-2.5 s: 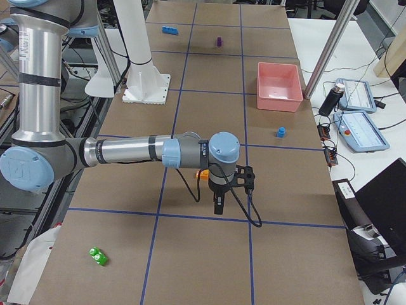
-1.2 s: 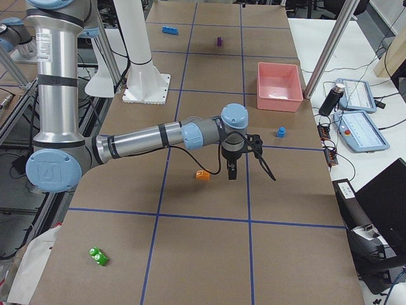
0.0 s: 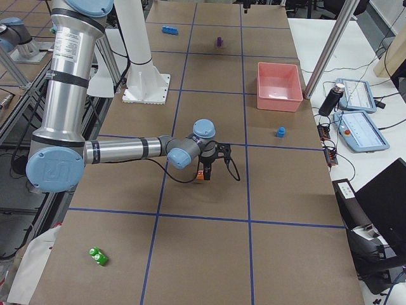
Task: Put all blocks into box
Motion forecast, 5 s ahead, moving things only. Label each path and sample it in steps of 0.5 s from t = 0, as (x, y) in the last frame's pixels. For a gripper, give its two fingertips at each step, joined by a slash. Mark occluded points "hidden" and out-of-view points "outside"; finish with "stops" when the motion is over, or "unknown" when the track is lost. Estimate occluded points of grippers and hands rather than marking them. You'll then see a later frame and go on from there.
orange block: (203, 175) (203, 175) (218, 159) (242, 134) (261, 111) (273, 93) hidden hidden hidden hidden hidden
robot's left gripper: (249, 9)/(246, 14) (249, 9)/(246, 14) (248, 11)/(245, 16) (248, 12)/(245, 16) (248, 13)/(245, 18) (248, 14)/(245, 19) (248, 15)/(245, 20) (246, 25)/(241, 29) (232, 34)/(225, 38) (226, 35)/(216, 38) (224, 39)/(215, 41)
robot's right gripper: (209, 164)/(208, 180) (207, 169)/(207, 181) (215, 164)/(215, 170) (249, 130)/(249, 135) (279, 97)/(278, 102) (284, 84)/(283, 88) (276, 85)/(275, 92) (277, 79)/(275, 89) (281, 82)/(279, 94) stops

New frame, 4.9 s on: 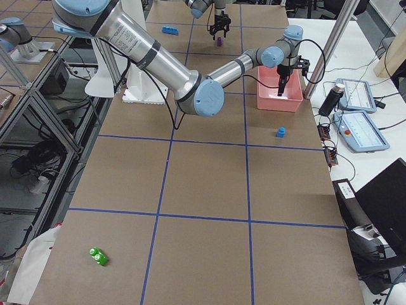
purple block: (219, 42) (222, 41) (224, 40) (236, 43) (258, 50) (274, 53) (279, 62) (275, 78) stops
small blue block: (280, 132) (280, 132) (280, 132) (280, 132) (280, 132) (280, 132) (280, 132) (280, 132) (283, 130) (285, 128) (288, 119)
robot's left gripper: (224, 38)/(214, 41) (222, 42)/(217, 43) (223, 41)/(220, 42) (233, 45)/(232, 46) (256, 54)/(256, 55) (278, 53)/(279, 55) (280, 59)/(281, 62) (277, 61)/(278, 67) (277, 58)/(278, 67) (276, 59)/(277, 67) (274, 56)/(273, 63)
robot's right gripper: (281, 85)/(280, 96) (281, 84)/(280, 95) (282, 83)/(280, 95) (282, 86)/(280, 98) (284, 96)/(284, 107) (290, 111)/(291, 123) (289, 120)/(291, 133) (286, 121)/(288, 134) (281, 125)/(283, 136) (281, 130)/(282, 134) (297, 106)/(296, 111)

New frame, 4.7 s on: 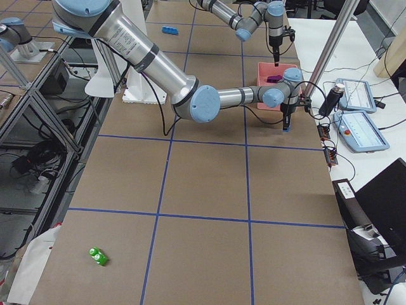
small blue block: (286, 128) (288, 115) (291, 103) (289, 94) (278, 95) (273, 96) stops
robot's left gripper: (276, 59)/(276, 67) (273, 55)/(272, 62) (273, 54)/(271, 61) (273, 55)/(271, 61) (269, 53)/(268, 59) (253, 40)/(251, 45) (225, 25)/(221, 30) (201, 13)/(197, 18) (189, 9)/(185, 13) (184, 16)/(179, 20) (182, 23)/(178, 27)
robot's right gripper: (285, 125)/(285, 130) (299, 97)/(298, 102) (296, 88)/(295, 92) (295, 87)/(294, 92) (297, 82)/(295, 92) (289, 90)/(289, 102) (262, 117)/(264, 132) (229, 135)/(230, 151) (223, 137)/(223, 153) (219, 140)/(219, 157) (219, 141)/(218, 157)

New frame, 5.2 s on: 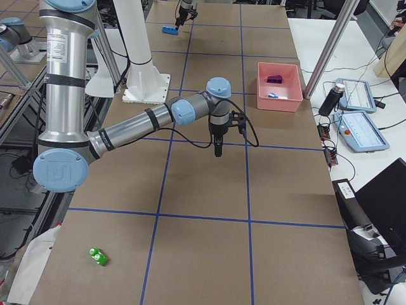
long blue block: (170, 30) (170, 30) (170, 30) (170, 30) (176, 31) (191, 34) (206, 37) (224, 43) (249, 52) (273, 61) (279, 78)
robot's left gripper: (182, 26)/(177, 31) (180, 29)/(175, 33) (178, 31)/(175, 33) (178, 31)/(175, 34) (178, 32)/(176, 33) (187, 31)/(185, 32) (208, 36)/(208, 37) (235, 36)/(235, 38) (267, 45)/(268, 47) (282, 55)/(284, 58) (280, 61)/(284, 66)
robot's right gripper: (219, 140)/(219, 156) (219, 139)/(219, 156) (219, 139)/(219, 155) (219, 139)/(219, 155) (220, 138)/(220, 154) (222, 137)/(222, 153) (222, 138)/(223, 153) (224, 139)/(224, 155) (224, 140)/(224, 156) (216, 146)/(217, 162) (203, 158)/(205, 175)

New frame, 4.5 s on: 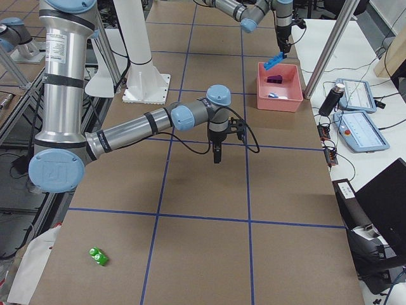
long blue block: (274, 61) (279, 79) (284, 95) stops
green block: (98, 256) (98, 256) (98, 256) (98, 256) (98, 256) (98, 256) (98, 256) (98, 256) (107, 255) (117, 254) (143, 245)
robot's left gripper: (282, 56)/(284, 58) (280, 61)/(284, 66) (277, 61)/(281, 68) (269, 58)/(269, 66) (264, 44)/(261, 50) (261, 40)/(258, 45) (261, 40)/(258, 45) (261, 40)/(258, 45) (261, 40)/(258, 45) (260, 39)/(258, 44) (260, 33)/(257, 38)
robot's right gripper: (216, 147)/(217, 163) (203, 159)/(205, 176) (190, 170)/(192, 188) (158, 195)/(158, 215) (121, 219)/(114, 242) (99, 238)/(87, 261) (104, 245)/(92, 267) (101, 251)/(91, 269) (101, 253)/(94, 267) (109, 256)/(106, 265) (140, 245)/(138, 253)

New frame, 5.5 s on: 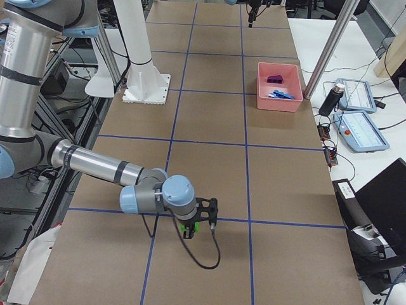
green block: (190, 226) (235, 183) (258, 149) (268, 120) (279, 92) (278, 83) (271, 86) (265, 88) stops
robot's left gripper: (253, 22)/(250, 28) (248, 14)/(245, 21) (249, 7)/(247, 13) (250, 6)/(247, 13) (249, 6)/(247, 13) (249, 7)/(247, 13) (247, 7)/(245, 13) (238, 6)/(236, 12) outside/(229, 1) outside outside
robot's right gripper: (194, 222)/(193, 230) (243, 181)/(243, 189) (267, 136)/(268, 142) (277, 98)/(278, 102) (285, 82)/(285, 86) (282, 77)/(281, 81) (280, 70)/(278, 80) (285, 66)/(283, 77) (291, 79)/(291, 90) (289, 118)/(292, 132) (260, 160)/(265, 178)

